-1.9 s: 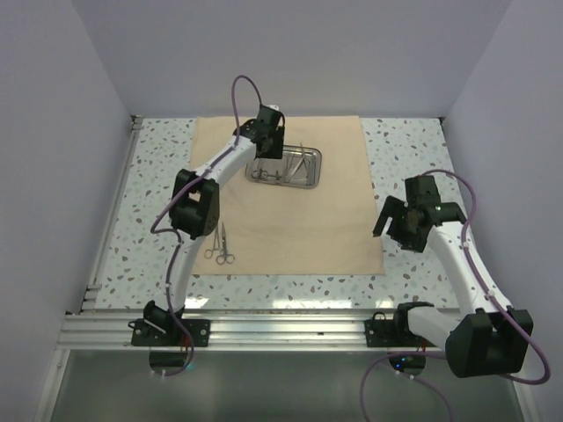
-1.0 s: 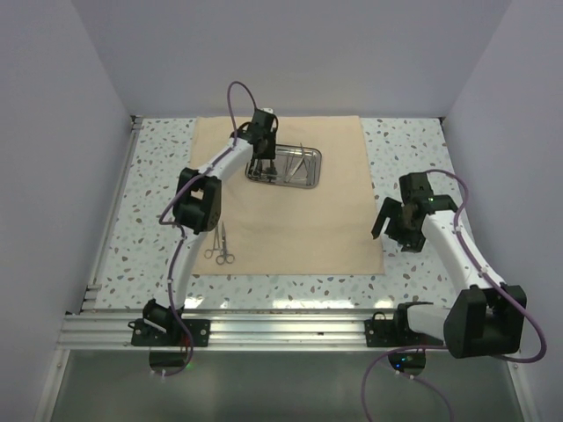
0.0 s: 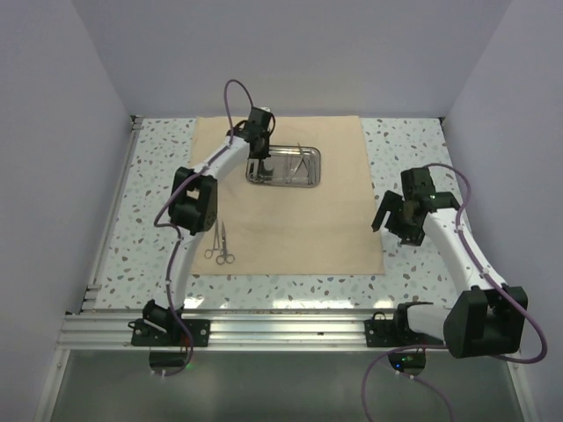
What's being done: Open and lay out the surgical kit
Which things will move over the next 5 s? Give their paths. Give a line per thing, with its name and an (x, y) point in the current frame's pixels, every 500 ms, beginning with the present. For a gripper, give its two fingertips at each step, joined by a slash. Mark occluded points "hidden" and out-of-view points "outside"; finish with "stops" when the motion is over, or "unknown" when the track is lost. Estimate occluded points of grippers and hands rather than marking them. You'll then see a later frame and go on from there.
steel scissors: (267, 173) (246, 199) (225, 226) (224, 235) (229, 239) stops
pointed steel tweezers: (296, 167) (296, 167) (296, 167) (296, 167) (296, 167) (291, 171) (285, 175) (282, 177) (280, 178) (272, 177) (265, 176)
thin steel instrument: (288, 167) (288, 167) (288, 167) (288, 167) (288, 167) (288, 167) (288, 167) (290, 167) (290, 167) (278, 166) (267, 164)
robot's left gripper: (262, 156)/(262, 156) (243, 148)/(243, 148) (220, 220)/(220, 220) (211, 203)/(232, 201) (235, 178)/(251, 178) (265, 161)/(280, 162) (280, 171)/(292, 172) (279, 163)/(292, 164) (286, 166)/(297, 167) (284, 164)/(289, 164) (263, 162)/(263, 162)
robot's right gripper: (375, 230)/(400, 241) (374, 223)/(398, 234) (367, 218)/(391, 228) (344, 187)/(369, 194) (316, 163)/(341, 169) (332, 200)/(358, 203) (337, 207)/(363, 209) (343, 214)/(369, 216) (346, 218)/(373, 219) stops

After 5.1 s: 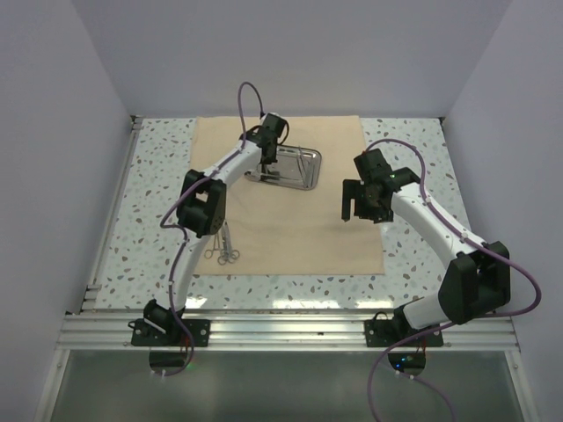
pointed steel tweezers: (264, 176) (260, 174) (240, 169) (239, 169) (239, 169) (239, 169) (237, 166) (235, 159) (240, 186) (265, 211) (278, 228)
robot's left gripper: (263, 161)/(263, 161) (252, 160)/(267, 161) (227, 144)/(249, 136) (221, 175)/(239, 166) (225, 176)/(241, 167) (228, 172)/(243, 163) (234, 168)/(235, 167) (234, 159)/(235, 158) (239, 181)/(241, 180) (272, 215)/(274, 215) (279, 230)/(281, 230)
robot's right gripper: (347, 219)/(374, 221) (346, 219)/(373, 220) (344, 219)/(371, 221) (344, 220)/(370, 221) (345, 222)/(371, 222) (345, 222)/(371, 222) (344, 224)/(370, 224) (342, 221)/(368, 222) (342, 214)/(368, 217) (347, 223)/(373, 228) (354, 233)/(381, 237)

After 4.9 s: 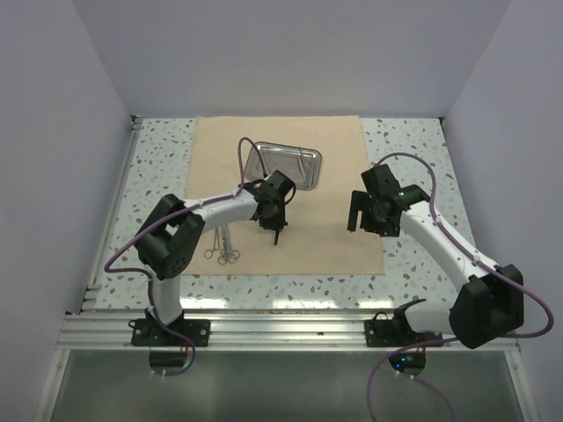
thin steel instrument: (266, 164) (266, 164) (266, 164) (266, 164) (266, 164) (262, 161) (257, 192) (263, 222) (270, 233) stops
robot's left gripper: (279, 228)/(280, 228) (276, 230)/(294, 228) (267, 176)/(286, 175) (257, 164)/(272, 164) (262, 164)/(274, 164) (265, 164)/(265, 164) (253, 179)/(253, 179) (264, 232)/(264, 232) (268, 234)/(278, 234) (266, 205)/(277, 204) (230, 211)/(240, 209)
robot's right gripper: (353, 230)/(380, 234) (355, 234)/(383, 238) (355, 232)/(382, 235) (355, 231)/(383, 234) (356, 235)/(383, 237) (346, 220)/(372, 223) (321, 184)/(345, 188) (324, 196)/(348, 200) (328, 195)/(353, 198) (298, 162)/(321, 164) (289, 167)/(309, 169)

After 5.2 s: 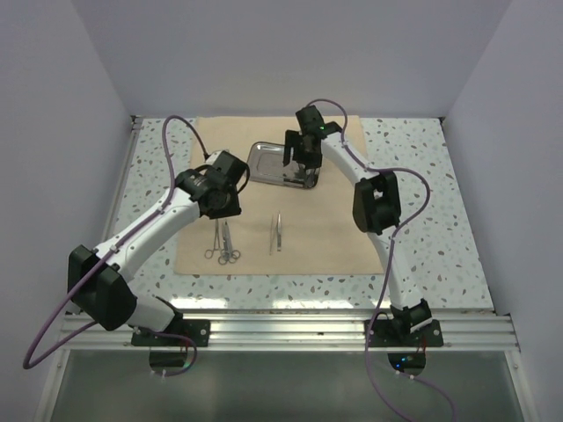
broad steel tweezers: (302, 164) (300, 164) (295, 165) (287, 169) (277, 178) (290, 202) (289, 240) (285, 241) (281, 241) stops
robot's left gripper: (224, 214)/(233, 212) (217, 215)/(227, 213) (215, 218)/(224, 216) (214, 217)/(223, 215) (211, 214)/(221, 212) (206, 210)/(236, 206) (216, 197)/(248, 194) (213, 201)/(245, 199) (217, 190)/(248, 187) (250, 159)/(278, 158) (275, 175)/(299, 176)
robot's right gripper: (285, 166)/(305, 168) (285, 163)/(299, 164) (294, 164)/(294, 164) (285, 166)/(285, 166) (277, 174)/(277, 174) (288, 195)/(288, 195) (288, 233)/(288, 233) (280, 223)/(281, 223) (276, 221)/(291, 221) (290, 180)/(307, 179) (335, 197)/(352, 197)

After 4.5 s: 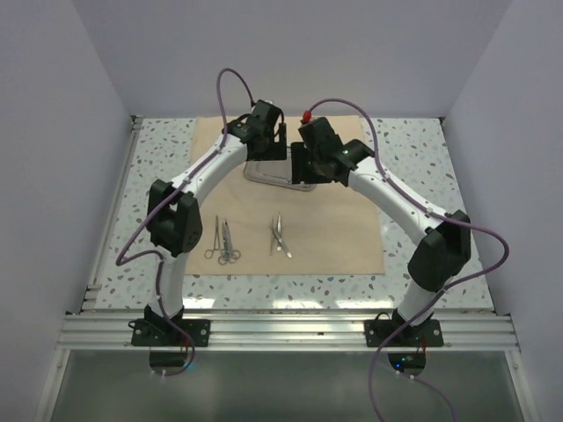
flat steel scalpel handle: hidden hidden (302, 171) (291, 173) (285, 173) (281, 174) (276, 175) (272, 176) (268, 175) (266, 167) (265, 164)
robot's left gripper: (252, 158)/(280, 158) (277, 176)/(300, 177) (282, 178)/(305, 181) (273, 173)/(294, 174) (269, 160)/(291, 158) (265, 167)/(286, 167) (260, 168)/(275, 169) (254, 177)/(263, 178) (253, 172)/(268, 175) (258, 168)/(266, 170) (265, 167)/(265, 167)
robot's right gripper: (294, 179)/(310, 179) (336, 198)/(353, 198) (338, 200)/(355, 200) (339, 201)/(356, 200) (335, 204)/(352, 202) stops

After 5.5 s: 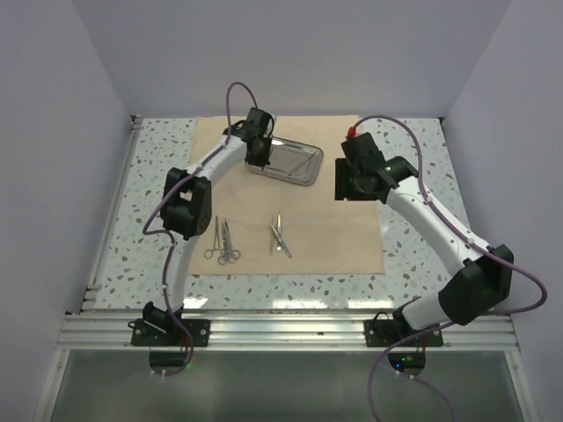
flat steel scalpel handle: (264, 162) (267, 182) (267, 182) (267, 182) (267, 182) (268, 182) (270, 176) (301, 205) (325, 238) (320, 240) (320, 240)
robot's left gripper: (264, 166)/(264, 166) (279, 167)/(279, 167) (266, 179)/(282, 181) (255, 181)/(267, 184) (263, 176)/(274, 178) (266, 180)/(274, 181) (271, 175)/(271, 175) (321, 194)/(321, 194) (321, 228)/(322, 228) (311, 231)/(329, 230) (287, 160)/(304, 164)
robot's right gripper: (339, 196)/(356, 195) (353, 193)/(371, 193) (377, 221)/(397, 223) (374, 219)/(395, 221) (366, 211)/(387, 212) (369, 212)/(389, 213) (370, 213)/(391, 214) (373, 215)/(394, 216) (399, 239)/(420, 241) (405, 241)/(426, 243) (390, 241)/(412, 244)

